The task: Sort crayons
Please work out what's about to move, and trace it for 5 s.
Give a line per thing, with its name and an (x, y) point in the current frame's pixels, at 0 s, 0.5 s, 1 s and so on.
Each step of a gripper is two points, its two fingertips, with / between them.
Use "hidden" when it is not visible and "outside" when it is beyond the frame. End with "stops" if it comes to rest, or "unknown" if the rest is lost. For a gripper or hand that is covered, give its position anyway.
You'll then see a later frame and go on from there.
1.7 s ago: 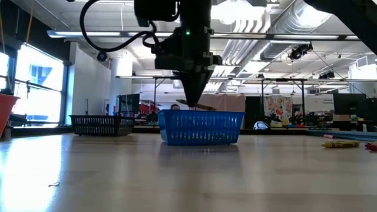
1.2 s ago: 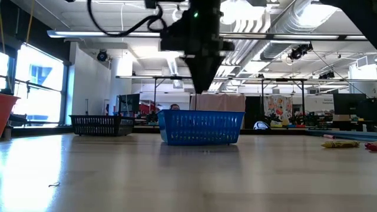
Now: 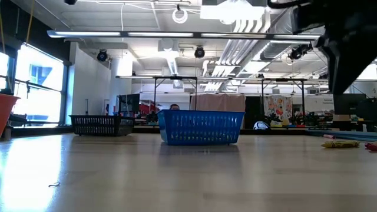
yellow crayon: (340, 145) (340, 145) (340, 145) (340, 145) (342, 145) (349, 145) (356, 145) (323, 132) (263, 109) (203, 87) hidden
robot's right gripper: (337, 94)/(333, 93) (353, 132)/(341, 129) (334, 136)/(324, 134) (325, 136)/(316, 134) (332, 137)/(323, 137) (349, 153)/(339, 152) (343, 153)/(342, 153) (316, 128)/(316, 128) (204, 46)/(204, 46) (181, 81)/(181, 81) (209, 82)/(209, 84)

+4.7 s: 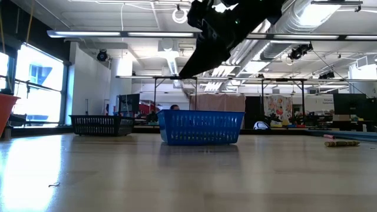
yellow crayon: (342, 144) (344, 144) (345, 144) (347, 144) (311, 127) (276, 109) hidden hidden hidden hidden hidden
robot's right gripper: (182, 77)/(182, 78) (261, 86)/(258, 88) (343, 122)/(333, 123) (347, 146)/(335, 147) (344, 153)/(342, 152) (303, 125)/(302, 125) (194, 61)/(194, 61) (191, 69)/(192, 71) (287, 74)/(289, 82) outside outside

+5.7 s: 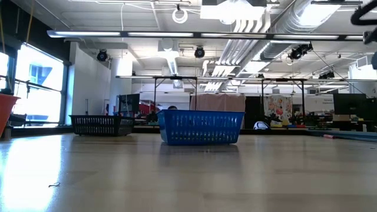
red crayon: hidden hidden hidden hidden hidden (341, 108) (251, 53) (178, 43) hidden hidden hidden
robot's right gripper: outside outside outside outside outside (331, 107)/(331, 108) (237, 36)/(238, 37) (177, 44)/(177, 44) (131, 62)/(131, 62) (118, 88)/(119, 88) (117, 92)/(124, 95)

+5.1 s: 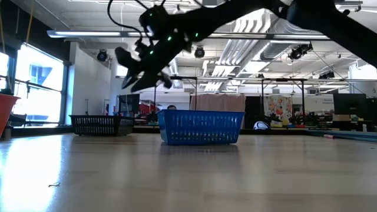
robot's right gripper: (125, 88)/(132, 91) (205, 95)/(209, 95) (204, 100)/(201, 101) (206, 108)/(205, 109) (223, 121)/(221, 123) (240, 109)/(238, 111) (218, 118)/(214, 118) (218, 132)/(215, 131) (217, 135)/(213, 135) (217, 139)/(213, 139) (219, 140)/(219, 140)

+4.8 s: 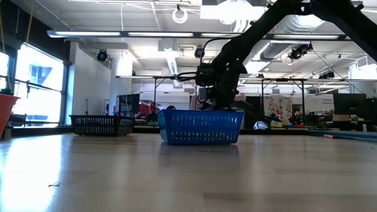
dark crayon: hidden hidden (190, 70) (166, 5) (170, 2) (167, 1) (167, 2) (166, 2) hidden hidden hidden
robot's right gripper: (219, 140)/(218, 140) (218, 130)/(218, 130) (185, 63)/(185, 63) outside outside outside outside outside outside outside (179, 3)/(184, 9)

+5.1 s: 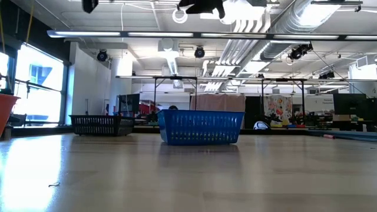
robot's left gripper: outside outside outside outside outside outside (118, 55)/(120, 51) (135, 41)/(138, 38) (130, 42)/(132, 40) (127, 45)/(129, 43) (126, 45)/(128, 44)
robot's right gripper: (181, 5)/(185, 11) (178, 8)/(183, 16) (182, 13)/(187, 22) (207, 37)/(209, 43) (209, 39)/(210, 43) (212, 63)/(216, 64) (222, 102)/(220, 99) (215, 125)/(213, 123) (206, 137)/(201, 135) (199, 134)/(196, 132) (194, 133)/(191, 131)

